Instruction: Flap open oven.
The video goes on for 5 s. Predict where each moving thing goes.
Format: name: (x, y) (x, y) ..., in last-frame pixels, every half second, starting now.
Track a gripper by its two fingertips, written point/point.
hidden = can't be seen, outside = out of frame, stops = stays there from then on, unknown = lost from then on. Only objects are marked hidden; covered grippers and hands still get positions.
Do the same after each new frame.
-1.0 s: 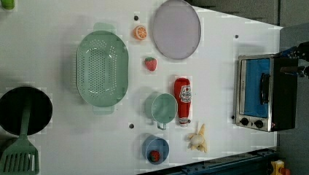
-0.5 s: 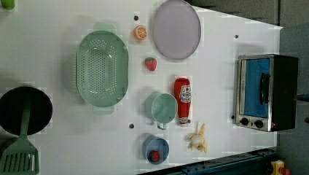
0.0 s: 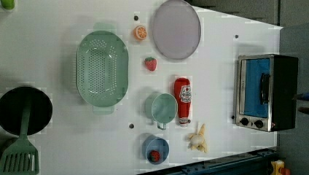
blue oven door with black handle: (256, 88) (256, 88) (256, 88) (256, 88) (256, 88) (256, 88) (256, 88) (256, 88) (253, 88) (241, 88) (236, 87)
robot gripper: (293, 98)/(297, 109) (292, 98)/(296, 105) (290, 97)/(293, 100) (283, 95)/(286, 98) (276, 93)/(279, 96) (270, 91)/(273, 94) (265, 90)/(267, 93) (263, 89)/(265, 92) (254, 86)/(255, 89) (231, 85)/(232, 89) (223, 84)/(224, 88)

